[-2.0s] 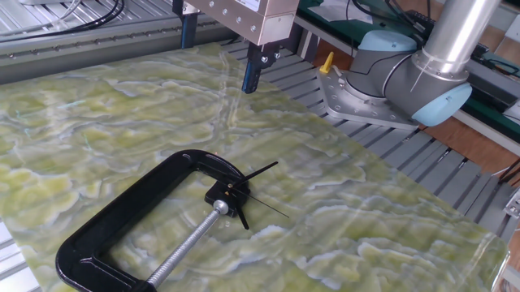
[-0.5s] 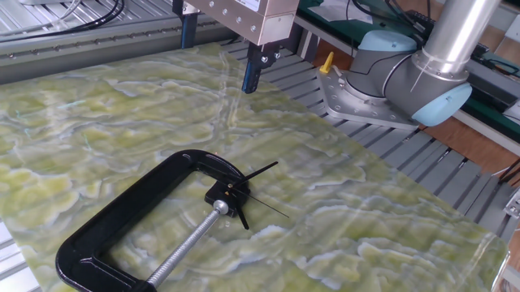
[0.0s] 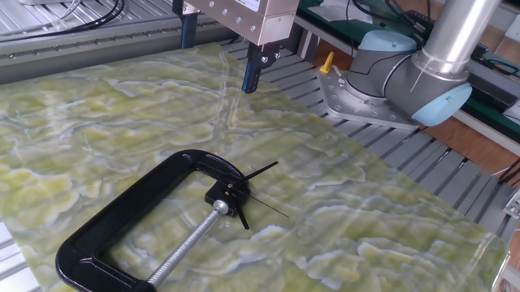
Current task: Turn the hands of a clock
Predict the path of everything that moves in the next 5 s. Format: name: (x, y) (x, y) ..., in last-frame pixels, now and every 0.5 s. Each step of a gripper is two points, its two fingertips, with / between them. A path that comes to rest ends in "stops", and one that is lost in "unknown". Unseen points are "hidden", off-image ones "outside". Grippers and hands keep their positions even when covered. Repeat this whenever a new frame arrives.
robot gripper: (187, 46)/(249, 92) (187, 46)/(249, 92) (191, 49)/(249, 95) (199, 56)/(248, 101) (202, 62)/(245, 102) (205, 67)/(241, 101) (210, 72)/(233, 94) (216, 79)/(227, 89) (217, 81)/(224, 88) (212, 83)/(219, 88) (210, 84)/(216, 88)

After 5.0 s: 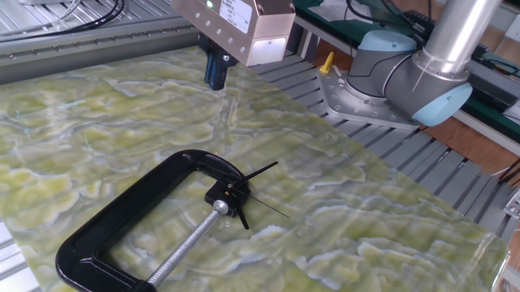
robot gripper: (210, 84)/(216, 88) (210, 83)/(216, 88) (213, 87)/(219, 92) (206, 92)/(213, 97) (193, 98)/(201, 103) (199, 117)/(206, 122) (209, 135)/(215, 140) (224, 148)/(229, 152) (237, 154)/(243, 158) (252, 157)/(258, 161) (257, 157)/(262, 161)

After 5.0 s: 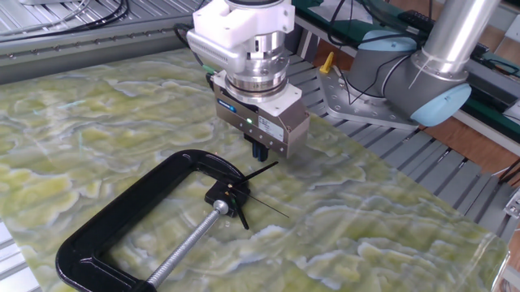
long black clock hand: (253, 174) (253, 174) (255, 175) (257, 177) (260, 181) (262, 185) (263, 190) (264, 199) (261, 205) (258, 209) (256, 211)
robot gripper: (257, 157)/(262, 161) (258, 160)/(264, 163) (262, 164)/(268, 168) (266, 169)/(272, 173) (270, 175)/(276, 179) (274, 182)/(279, 186) (275, 190)/(281, 194) (276, 202)/(282, 206) (275, 212)/(282, 217) (272, 221)/(279, 225) (270, 224)/(277, 229)

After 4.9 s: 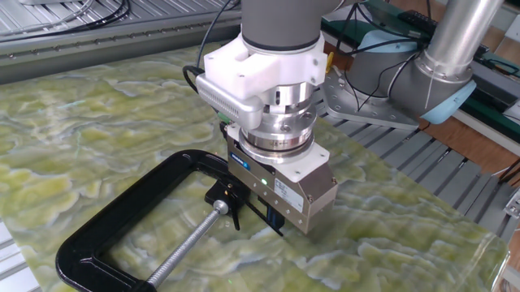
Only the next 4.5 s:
long black clock hand: (256, 211) (255, 212) (254, 212) (252, 213) (248, 214) (243, 216) stops
robot gripper: (271, 224)/(277, 229) (269, 226)/(276, 231) (268, 228)/(274, 232) (264, 229)/(271, 234) (259, 231)/(265, 236) (253, 232)/(260, 237) (259, 234)/(266, 239) (268, 228)/(275, 233) (263, 216)/(271, 221) (253, 212)/(262, 217)

